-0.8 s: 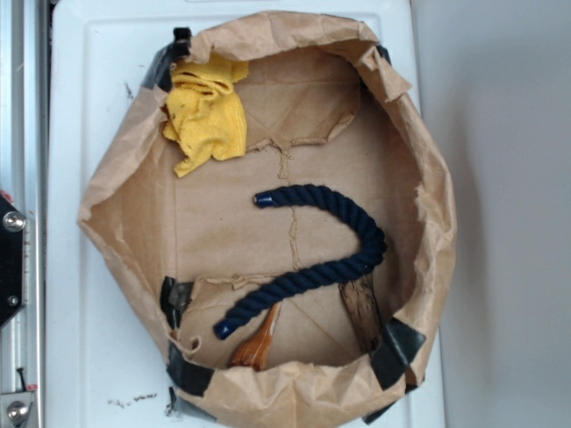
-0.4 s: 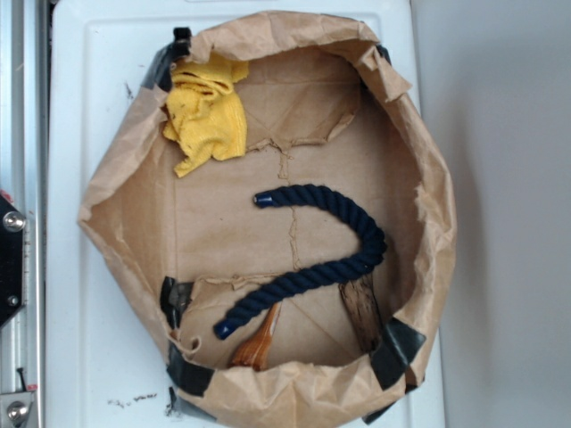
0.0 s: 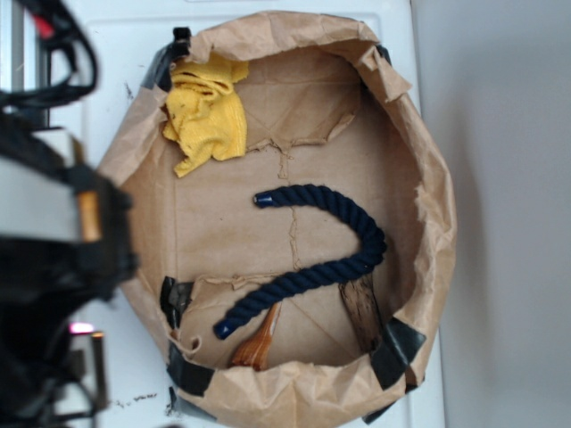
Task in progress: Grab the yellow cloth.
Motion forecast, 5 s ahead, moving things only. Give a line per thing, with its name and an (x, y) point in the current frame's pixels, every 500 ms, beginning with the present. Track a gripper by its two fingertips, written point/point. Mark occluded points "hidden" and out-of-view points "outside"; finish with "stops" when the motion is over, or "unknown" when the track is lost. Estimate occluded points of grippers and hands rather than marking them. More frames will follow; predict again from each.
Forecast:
robot gripper: (4, 267)/(76, 299) (153, 145)/(228, 180) (204, 103)/(280, 138) (188, 103)/(264, 134) (159, 136)/(234, 163) (194, 156)/(268, 186) (232, 100)/(305, 134) (200, 95)/(269, 130) (181, 96)/(244, 130) (206, 112)/(225, 122) (210, 109)/(226, 118)

